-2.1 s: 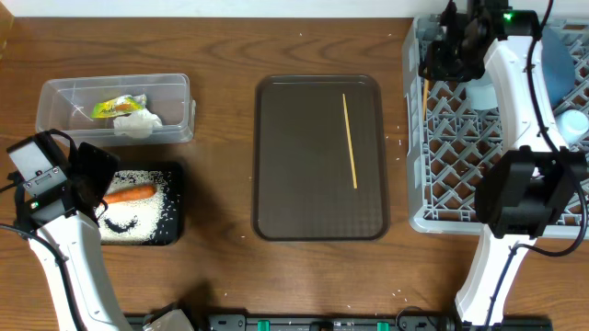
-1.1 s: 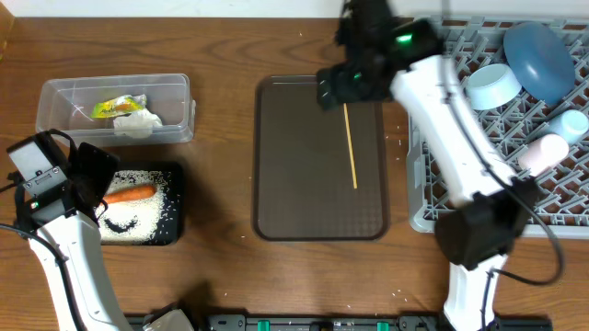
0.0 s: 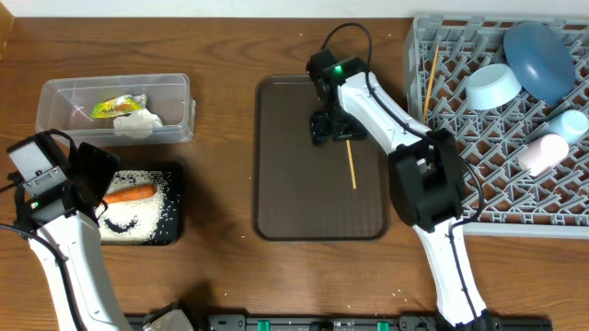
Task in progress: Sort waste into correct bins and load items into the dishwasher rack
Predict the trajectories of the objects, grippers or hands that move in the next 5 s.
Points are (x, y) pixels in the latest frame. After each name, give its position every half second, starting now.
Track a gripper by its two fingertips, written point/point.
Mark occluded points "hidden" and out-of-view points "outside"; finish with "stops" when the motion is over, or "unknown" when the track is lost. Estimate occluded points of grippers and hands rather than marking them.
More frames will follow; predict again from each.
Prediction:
wooden chopstick: (350, 142) (348, 142) (355, 143) (426, 73) (438, 79) (432, 93) (428, 102) (428, 102) hidden (428, 102) (428, 102)
right gripper: (318, 140)/(359, 134) (342, 136)/(352, 135) (351, 135)/(359, 134) (422, 70)/(431, 72) (434, 72)/(443, 74) (435, 72)/(453, 75) (432, 75)/(463, 81) (417, 92)/(459, 97) (386, 127)/(433, 123) (372, 178)/(417, 165) (376, 194)/(411, 171)

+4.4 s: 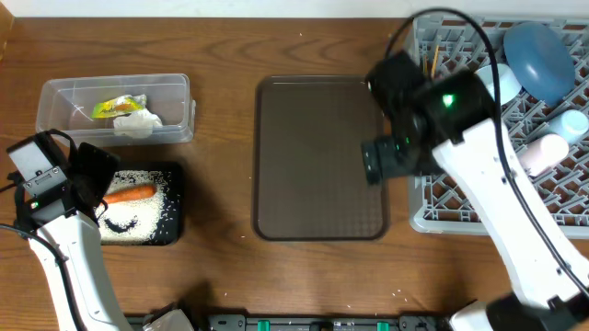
right gripper: (372, 175)/(418, 164) (375, 191)/(412, 169) (379, 206)/(406, 175) (366, 199)/(398, 171) (360, 177)/(403, 159) (396, 176)/(449, 164) (425, 180)/(482, 177) (440, 182)/(493, 187) (443, 183)/(496, 189) stops

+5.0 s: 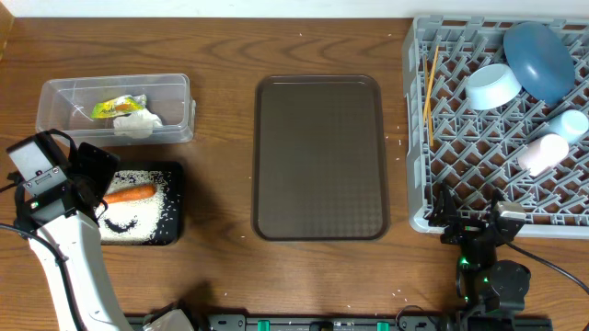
left gripper: (85, 144)/(118, 161) (100, 146)/(137, 160) (115, 147)/(156, 158) (146, 183)/(191, 190) (159, 194)/(206, 197) (162, 190)/(210, 190) (162, 184)/(212, 182) stops

